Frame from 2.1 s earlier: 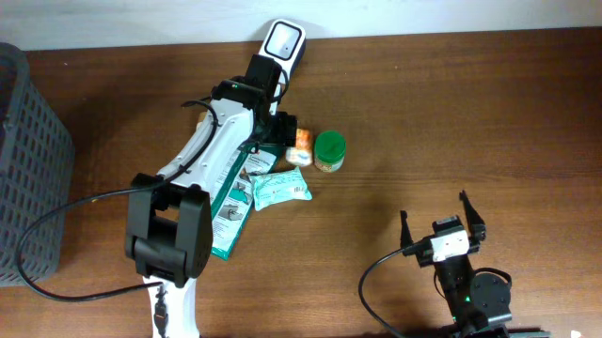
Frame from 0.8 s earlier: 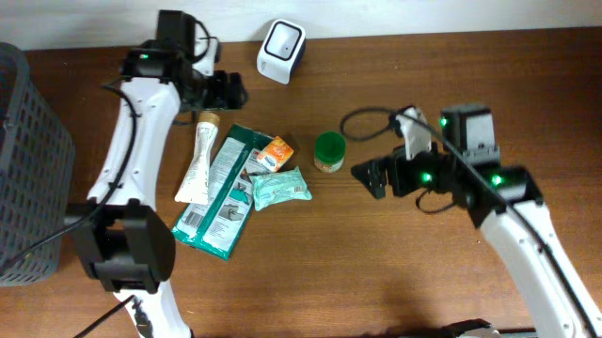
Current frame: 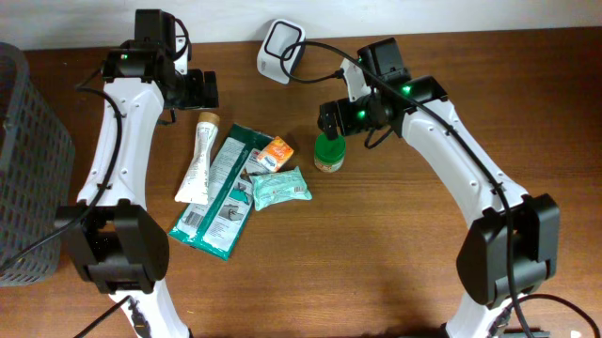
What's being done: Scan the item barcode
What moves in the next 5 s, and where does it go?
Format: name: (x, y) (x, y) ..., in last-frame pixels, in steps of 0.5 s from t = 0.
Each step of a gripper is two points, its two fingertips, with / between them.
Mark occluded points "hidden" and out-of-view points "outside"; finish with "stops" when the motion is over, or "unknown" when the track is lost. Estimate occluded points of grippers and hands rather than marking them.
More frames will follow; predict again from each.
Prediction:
green-lidded jar: (329, 151) (326, 154) (326, 154) (331, 156) (337, 156) (339, 156) (340, 156) (343, 158) (341, 149) (337, 144) (331, 149)
robot's right gripper: (320, 122)/(358, 113) (309, 138)/(342, 145) (309, 155)/(340, 152) (321, 161)/(340, 151) (340, 174)/(343, 150) (318, 155)/(352, 142) (322, 142)/(361, 145) (327, 149)/(354, 152) (328, 146)/(345, 133) (324, 151)/(335, 134) (323, 152)/(334, 135)

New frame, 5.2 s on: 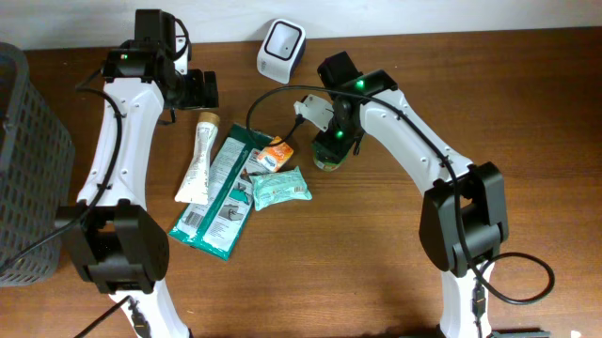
green-lidded jar: (329, 150) (345, 148) (351, 149) (351, 149) (351, 150) (351, 150) (341, 143) (309, 97) hidden hidden hidden
robot's right gripper: (321, 156)/(333, 139) (330, 146)/(358, 134) (330, 126)/(372, 122) (341, 114)/(378, 130) (341, 125)/(375, 139) (338, 140)/(369, 152) (339, 145)/(354, 149) (305, 84)/(319, 92) (293, 59)/(301, 76) (270, 27)/(287, 29) (264, 23)/(281, 20)

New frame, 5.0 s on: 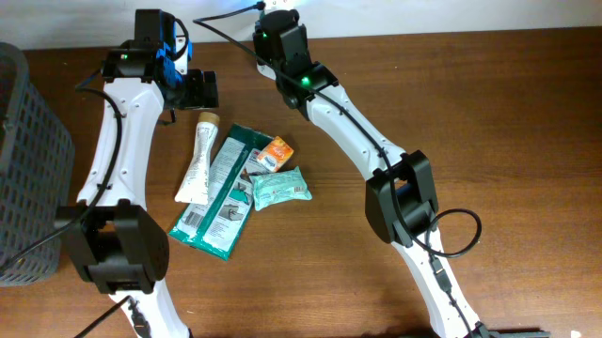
green-lidded jar: hidden hidden (356, 76) (431, 122) (450, 133) stops
mint green wipes packet: (280, 188) (280, 188) (280, 188) (280, 188) (280, 188) (280, 188) (281, 188) (284, 202) (286, 212) (289, 211) (293, 209)
robot's right gripper: (264, 23)/(281, 20) (279, 33)/(295, 30) (349, 82)/(367, 83) (434, 121)/(450, 125) (431, 126)/(468, 135) (353, 121)/(382, 120) (261, 167)/(274, 164) (270, 196)/(283, 196) (269, 217)/(281, 211) (310, 193)/(322, 191) (289, 175)/(300, 176)

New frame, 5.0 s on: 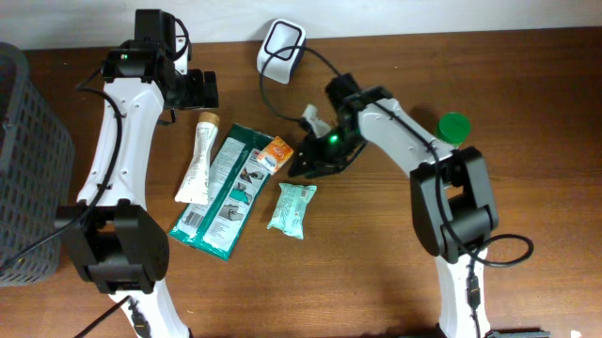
mint green wipes packet: (293, 209) (301, 208) (341, 187) (348, 177) (346, 177) (335, 177) (319, 132) (322, 64) hidden hidden hidden
robot's right gripper: (289, 175)/(300, 176) (268, 215)/(282, 215) (316, 194)/(330, 193) (355, 164)/(375, 166) (352, 178)/(366, 186) (345, 177)/(345, 177) (335, 126)/(335, 127) (336, 56)/(336, 56) (307, 3)/(307, 3) (293, 13)/(293, 13) (297, 13)/(298, 13)

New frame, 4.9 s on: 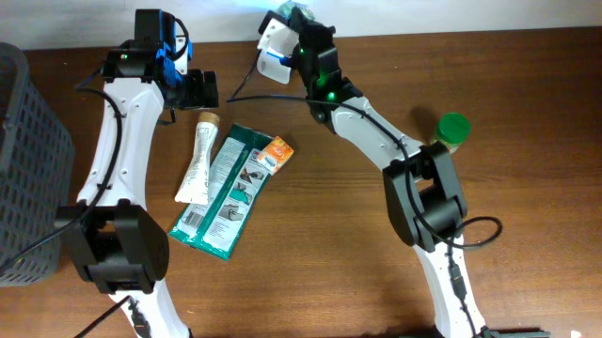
mint green wipes packet: (296, 19) (423, 115) (438, 145) (457, 183) (463, 185) stops
small orange tissue pack: (275, 155) (275, 155) (275, 155) (275, 155) (275, 155) (275, 155) (271, 156) (282, 157) (304, 157) stops
robot's right gripper: (293, 17)/(293, 17) (383, 54)/(383, 54) (477, 163)/(477, 163) (455, 170)/(475, 182) (337, 98)/(356, 103) (279, 139)/(290, 144) (273, 150)/(279, 152) (303, 154)/(304, 154) (312, 152)/(329, 147) (294, 154)/(319, 150) (295, 149)/(318, 146)

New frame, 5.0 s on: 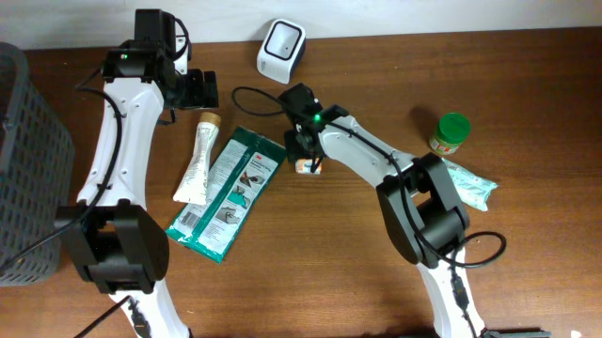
small orange tissue pack: (309, 157) (316, 151) (318, 123) hidden (295, 28) hidden hidden hidden (404, 179) (414, 182) (414, 182)
robot's left gripper: (166, 101)/(212, 96) (166, 101)/(212, 96) (166, 101)/(212, 96) (165, 100)/(212, 96) (165, 101)/(211, 96) (165, 101)/(211, 96) (165, 100)/(211, 96) (165, 100)/(211, 96) (165, 101)/(211, 96) (165, 99)/(212, 95) (181, 116)/(202, 116)
robot's right gripper: (295, 149)/(318, 146) (305, 140)/(314, 141) (305, 108)/(313, 106) (279, 13)/(287, 8) (290, 24)/(293, 20) (276, 39)/(278, 34) (296, 22)/(300, 18) (346, 118)/(351, 116) (393, 168)/(433, 168) (354, 131)/(394, 134) (341, 124)/(382, 131)

